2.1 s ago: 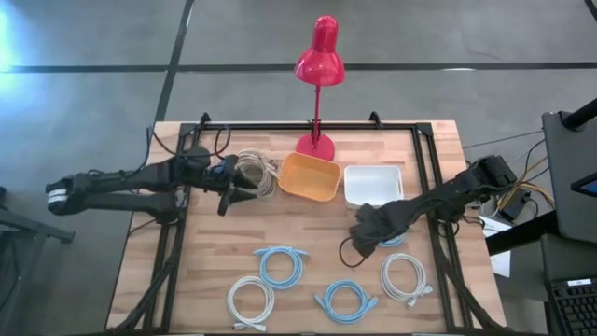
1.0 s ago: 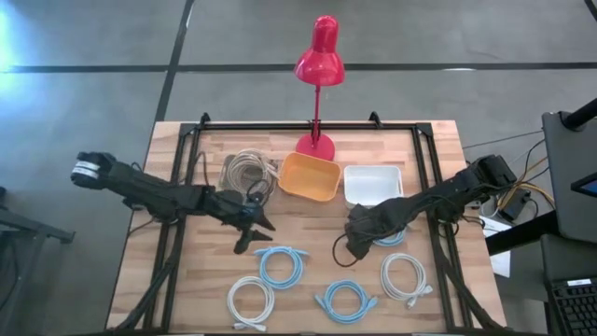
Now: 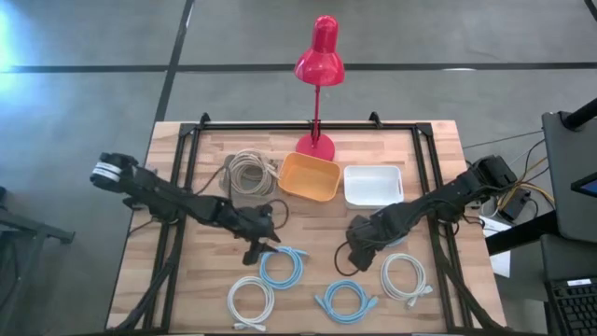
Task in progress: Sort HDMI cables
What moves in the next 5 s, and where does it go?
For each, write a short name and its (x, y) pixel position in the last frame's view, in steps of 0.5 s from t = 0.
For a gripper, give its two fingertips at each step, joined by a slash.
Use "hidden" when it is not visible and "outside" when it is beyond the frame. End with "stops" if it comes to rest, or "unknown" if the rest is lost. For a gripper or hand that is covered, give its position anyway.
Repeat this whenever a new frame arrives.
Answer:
blue coiled cable: (281, 266) (281, 266) (290, 252) (301, 235) (309, 209) (313, 176) (314, 171) (314, 169) (314, 168) (313, 174) (312, 179)
robot's left gripper: (280, 240)/(278, 250) (289, 245)/(287, 255) (286, 244)/(285, 253) (296, 228)/(296, 230) (308, 181)/(308, 184) (307, 151)/(308, 154) (306, 155)/(307, 157) (306, 149)/(310, 156) stops
robot's right gripper: (363, 253)/(367, 248) (359, 251)/(363, 246) (358, 248)/(361, 243) (355, 248)/(358, 243) (354, 246)/(356, 242) (354, 245)/(356, 241) (353, 246)/(355, 241) (344, 249)/(345, 245) (337, 250)/(337, 245) (331, 257)/(330, 251) (341, 286)/(341, 276)

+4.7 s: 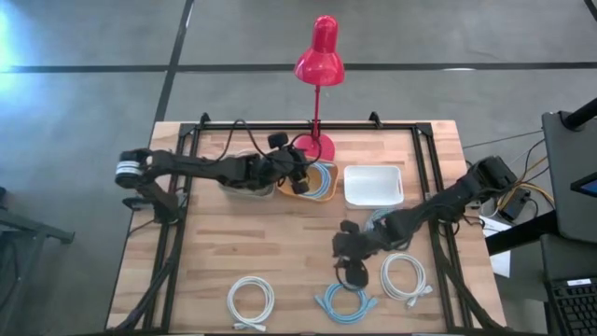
blue coiled cable: (346, 301) (346, 301) (347, 300) (334, 285) (316, 230) (311, 183) (311, 174) stops
robot's left gripper: (305, 148)/(310, 159) (300, 149)/(305, 159) (297, 155)/(301, 166) (282, 157)/(287, 168) (270, 155)/(275, 166) (266, 153)/(271, 164) (263, 152)/(269, 163) stops
robot's right gripper: (335, 267)/(334, 259) (341, 289)/(341, 279) (342, 288)/(342, 281) (336, 274)/(336, 272) (317, 210)/(318, 208) (322, 162)/(323, 160) (322, 159)/(323, 158) (318, 165)/(321, 161) (315, 170)/(319, 162) (328, 192)/(333, 183) (363, 228)/(370, 220)

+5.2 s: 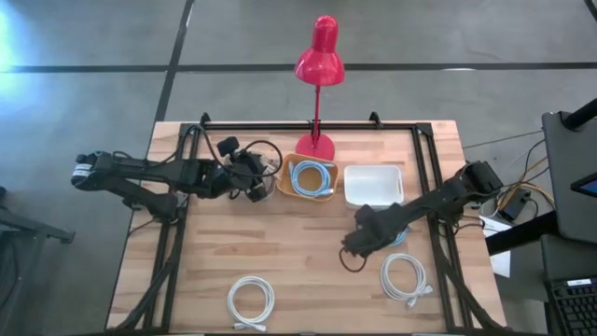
blue coiled cable: (386, 228) (387, 227) (389, 226) (379, 231) (339, 210) (324, 187) (311, 169) (309, 174) stops
robot's left gripper: (259, 154)/(266, 163) (259, 154)/(266, 163) (260, 154)/(266, 163) (263, 168)/(268, 178) (262, 173)/(267, 183) stops
robot's right gripper: (374, 233)/(381, 226) (377, 246)/(383, 239) (379, 244)/(383, 239) (364, 248)/(364, 247) (334, 229)/(334, 227) (308, 182)/(308, 181) (304, 180)/(305, 179) (302, 188)/(303, 187) (298, 189)/(302, 183) (312, 207)/(315, 199) (360, 227)/(364, 219)

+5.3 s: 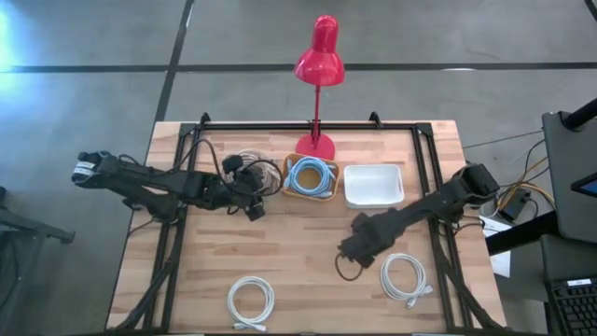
white coiled cable: (404, 278) (404, 278) (403, 277) (394, 267) (371, 241) (362, 205) (374, 173) (380, 171) (379, 174) (377, 178) (377, 181)
robot's left gripper: (263, 176)/(268, 186) (263, 176)/(268, 186) (268, 174)/(272, 185) (269, 173)/(274, 184) (269, 173)/(274, 184) (270, 173)/(275, 183) (270, 173)/(275, 183) (270, 173)/(275, 183) (270, 173)/(275, 183) (270, 173)/(275, 183) (276, 190)/(278, 202)
robot's right gripper: (375, 242)/(381, 235) (384, 268)/(391, 264) (381, 283)/(386, 281) (380, 281)/(382, 279) (361, 271)/(362, 271) (349, 213)/(350, 212) (365, 178)/(366, 178) (364, 181)/(365, 180) (364, 183)/(366, 181) (358, 184)/(365, 179) (338, 180)/(344, 174)

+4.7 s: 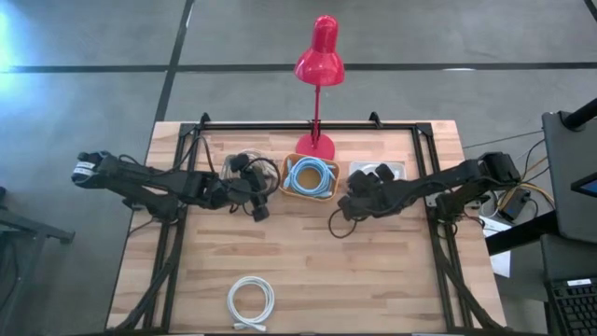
white coiled cable: (250, 302) (250, 302) (250, 302) (250, 302) (250, 298) (276, 260) (283, 243) (284, 234) (286, 230) (288, 227) (289, 226)
robot's left gripper: (271, 175)/(276, 185) (275, 211)/(275, 222) (261, 263)/(258, 273) (257, 274)/(255, 284) (256, 272)/(255, 278) (278, 240)/(278, 241) (288, 216)/(288, 217) (286, 215)/(286, 215) (287, 210)/(287, 211) (292, 211)/(292, 212) (293, 212)/(293, 213)
robot's right gripper: (352, 183)/(359, 177) (329, 180)/(335, 173) (328, 180)/(333, 173) (327, 180)/(333, 173) (326, 183)/(331, 177) (306, 213)/(308, 205) (299, 227)/(301, 218) (303, 227)/(304, 217) (299, 220)/(302, 211) (299, 219)/(301, 210) (300, 215)/(301, 214)

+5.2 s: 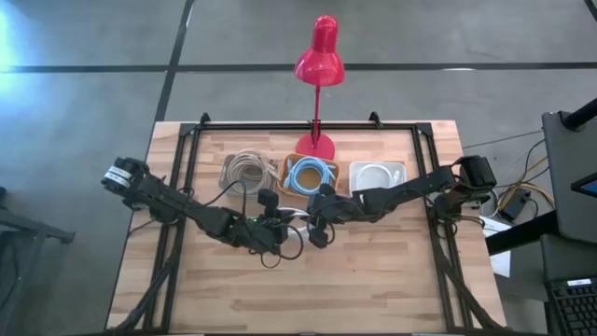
white coiled cable: (289, 226) (318, 209) (365, 182) (377, 177) stops
robot's left gripper: (293, 213)/(293, 216) (288, 201)/(291, 210) (284, 191)/(288, 200) (286, 188)/(289, 196) (286, 187)/(289, 196) (291, 197)/(293, 206) (287, 197)/(289, 206) (252, 180)/(252, 181) (238, 187)/(238, 187) (231, 192)/(231, 192) (231, 196)/(231, 196)
robot's right gripper: (301, 216)/(301, 215) (318, 212)/(318, 211) (372, 181)/(372, 180) (386, 176)/(387, 175) (386, 177)/(387, 175) (386, 177)/(393, 171) (382, 168)/(389, 160) (358, 188)/(358, 187) (360, 215)/(360, 215) (376, 212)/(376, 212) (382, 212)/(382, 212)

